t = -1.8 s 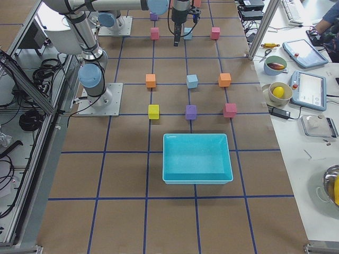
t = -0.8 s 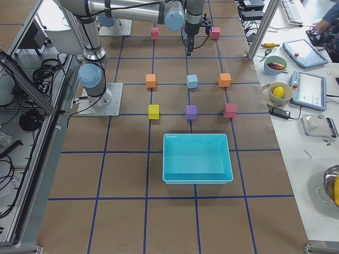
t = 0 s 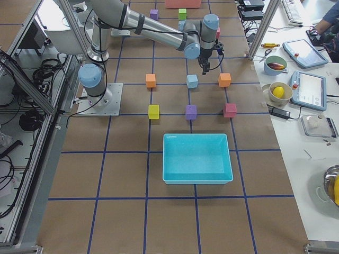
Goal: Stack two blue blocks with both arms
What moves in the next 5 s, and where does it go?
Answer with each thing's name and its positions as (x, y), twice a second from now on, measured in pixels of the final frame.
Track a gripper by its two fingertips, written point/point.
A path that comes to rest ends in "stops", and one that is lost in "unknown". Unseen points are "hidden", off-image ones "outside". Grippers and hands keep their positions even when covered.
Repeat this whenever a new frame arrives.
light blue block: (192, 81) (192, 81) (192, 81) (196, 77) (201, 70) (206, 62) (210, 54) stops
robot's left gripper: outside outside outside outside outside outside outside outside outside/(187, 2) (192, 9)/(193, 16) (192, 22)/(192, 29)
robot's right gripper: (201, 64)/(204, 74) (194, 72)/(197, 82) (191, 75)/(193, 84) (193, 76)/(194, 82) (204, 60)/(205, 66) (212, 51)/(212, 57) (211, 51)/(211, 56) (209, 51)/(209, 57) (209, 50)/(209, 58) (210, 42)/(210, 52) (203, 42)/(203, 52)

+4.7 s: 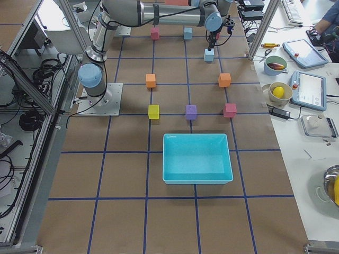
light blue block: (188, 33) (188, 33) (188, 33) (194, 32) (203, 30) (206, 35) (208, 41) (210, 47) stops
robot's left gripper: (193, 15)/(193, 22) (192, 25)/(192, 32) (187, 30)/(187, 37) (190, 31)/(190, 35) (200, 29)/(201, 32) (210, 32)/(211, 36) (212, 40)/(212, 45) (210, 45)/(211, 49) (209, 44)/(210, 51) (211, 33)/(211, 41) (203, 5)/(203, 13)
robot's right gripper: (210, 41)/(209, 50) (196, 43)/(196, 53) (184, 41)/(184, 51) (182, 41)/(181, 52) (184, 41)/(183, 52) (183, 40)/(182, 51) stops

